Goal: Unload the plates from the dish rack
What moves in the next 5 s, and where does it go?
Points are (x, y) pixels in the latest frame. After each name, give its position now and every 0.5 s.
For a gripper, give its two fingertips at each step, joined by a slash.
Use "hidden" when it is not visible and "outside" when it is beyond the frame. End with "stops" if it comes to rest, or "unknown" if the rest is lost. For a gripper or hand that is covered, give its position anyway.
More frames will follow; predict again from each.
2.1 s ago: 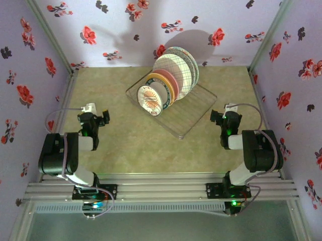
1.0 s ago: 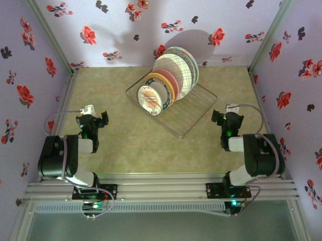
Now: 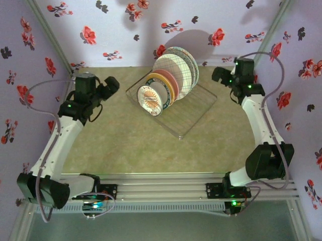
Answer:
robot's left gripper: (99, 95)/(114, 82) (118, 101)/(135, 95) (118, 101)/(135, 96) (118, 101)/(135, 96) (118, 100)/(135, 95) (122, 93)/(137, 89) (124, 84)/(136, 80) (125, 84)/(137, 80) stops
robot's right gripper: (218, 73)/(236, 79) (204, 85)/(218, 82) (200, 82)/(207, 80) (197, 81)/(202, 79) (197, 78)/(202, 77) (196, 78)/(200, 77) (194, 76)/(197, 75) (193, 77)/(195, 76) (193, 76)/(194, 76) (194, 75)/(194, 75) (196, 71)/(197, 70)

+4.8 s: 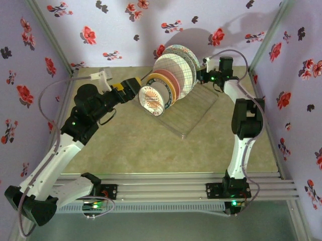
colorful floral plate: (181, 67) (185, 61) (202, 46) (224, 32) (216, 43) (197, 50) (182, 52) (169, 53) (155, 56) (138, 67) (121, 78)
robot's left gripper: (127, 83)/(139, 79) (127, 83)/(140, 79) (129, 81)/(141, 78) (138, 74)/(150, 68) (160, 75)/(167, 64) (173, 72)/(177, 62) (175, 69)/(176, 64) (174, 66)/(175, 65) (136, 68)/(137, 68) (105, 87)/(105, 86) (102, 94)/(102, 93)
robot's right gripper: (195, 73)/(196, 73) (199, 68)/(200, 67) (215, 55)/(215, 55) (235, 47)/(236, 48) (227, 60)/(227, 60) (204, 66)/(204, 67) (199, 70)/(199, 71) (198, 67)/(199, 73) (190, 68)/(202, 77) (152, 92)/(170, 87) (142, 92)/(159, 84)

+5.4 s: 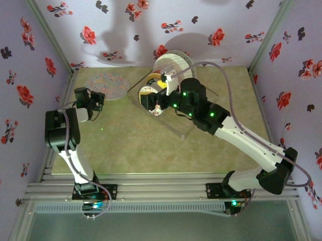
robot's left gripper: (104, 96)/(104, 95) (105, 94)/(105, 93) (103, 96)/(103, 90) (103, 102)/(104, 93) (99, 102)/(101, 92) (117, 93)/(124, 84) (126, 97)/(134, 91) (126, 96)/(135, 91) (121, 80)/(131, 78) (119, 75)/(130, 74) (120, 75)/(130, 74)
robot's right gripper: (141, 93)/(158, 83) (142, 93)/(159, 83) (142, 92)/(159, 82) (166, 81)/(186, 76) (206, 70)/(221, 73) (197, 73)/(205, 75) (194, 73)/(199, 73) (194, 73)/(198, 72) (193, 75)/(196, 75) (192, 74)/(195, 74) (193, 74)/(193, 74)

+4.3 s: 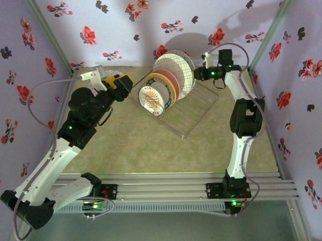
blue speckled plate: (177, 72) (177, 72) (178, 71) (189, 59) (203, 43) (218, 38) (211, 46) (207, 46) (195, 44) (142, 45) (109, 71)
robot's left gripper: (119, 75)/(129, 74) (120, 75)/(130, 74) (119, 75)/(130, 74) (123, 74)/(132, 73) (138, 74)/(146, 71) (165, 75)/(170, 69) (185, 69)/(188, 62) (189, 63)/(190, 62) (183, 58)/(183, 58) (125, 60)/(125, 60) (99, 87)/(99, 87)
robot's right gripper: (193, 74)/(195, 74) (193, 74)/(194, 74) (193, 73)/(194, 73) (204, 58)/(205, 58) (221, 49)/(221, 49) (234, 51)/(234, 51) (227, 60)/(227, 61) (222, 62)/(222, 62) (220, 55)/(225, 64) (191, 68)/(205, 66) (148, 86)/(162, 75)

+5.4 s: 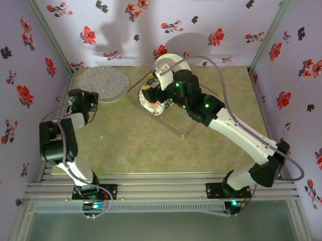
robot's left gripper: (97, 94)/(97, 94) (99, 94)/(99, 93) (100, 94)/(100, 94) (100, 95)/(100, 94) (100, 96)/(100, 93) (100, 98)/(100, 94) (99, 96)/(100, 92) (100, 99)/(101, 93) (101, 102)/(103, 92) (102, 90)/(106, 79) (132, 92)/(140, 86)
robot's right gripper: (144, 87)/(158, 75) (144, 87)/(158, 75) (142, 86)/(157, 75) (141, 86)/(156, 74) (142, 86)/(156, 74) (146, 83)/(160, 73) (144, 85)/(158, 75) (143, 85)/(158, 74) (159, 71)/(176, 63) (200, 55)/(218, 54) (189, 75)/(199, 73)

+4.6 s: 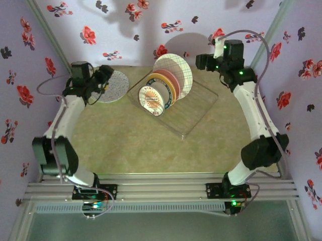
cream plaid plate: (173, 77) (173, 77) (173, 77) (173, 76) (172, 76) (177, 68) (185, 58) (200, 43) (205, 42) (197, 45) (193, 48)
robot's left gripper: (108, 83)/(113, 71) (134, 97)/(142, 91) (131, 95)/(140, 92) (128, 94)/(137, 91) (128, 93)/(138, 90) (129, 94)/(140, 90) (130, 91)/(144, 86) (138, 86)/(151, 78) (158, 80)/(167, 70) (170, 76)/(176, 66) (174, 69)/(177, 63)
robot's right gripper: (199, 58)/(215, 57) (188, 76)/(197, 75) (186, 79)/(191, 79) (186, 79)/(187, 78) (186, 78)/(186, 78) (189, 72)/(190, 71) (199, 64)/(200, 63) (213, 55)/(214, 55) (216, 58)/(217, 58) (209, 59)/(209, 60) (204, 62)/(204, 63)

